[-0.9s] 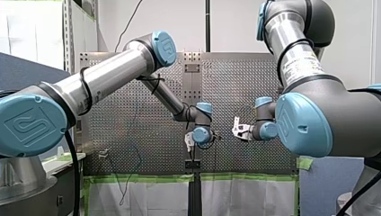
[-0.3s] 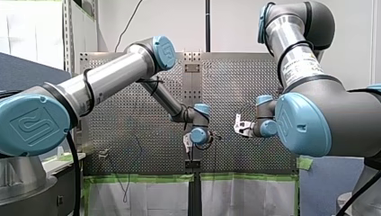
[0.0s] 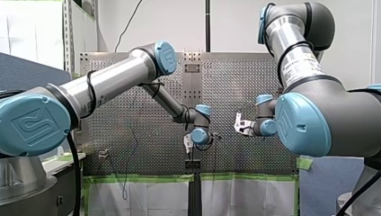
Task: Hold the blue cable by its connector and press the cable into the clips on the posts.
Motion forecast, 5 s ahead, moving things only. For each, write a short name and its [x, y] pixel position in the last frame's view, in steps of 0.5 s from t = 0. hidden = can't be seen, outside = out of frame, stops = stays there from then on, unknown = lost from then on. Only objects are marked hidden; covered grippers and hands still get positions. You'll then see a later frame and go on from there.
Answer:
robot's left gripper: [210, 138] [210, 133] [208, 135] [205, 136] [204, 136] [217, 130] [212, 140] [217, 137] [221, 137] stops

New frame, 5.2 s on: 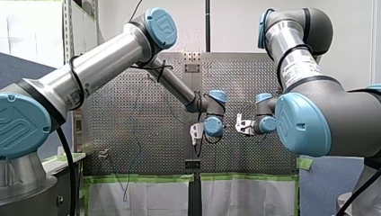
robot's left gripper: [218, 131] [215, 119] [210, 107] [205, 99] [199, 92] [190, 85] [183, 89] [177, 102] [173, 110] stops
robot's right gripper: [247, 131] [247, 131] [247, 131] [247, 132] [247, 132] [249, 132] [253, 122] [252, 108] [250, 96] stops

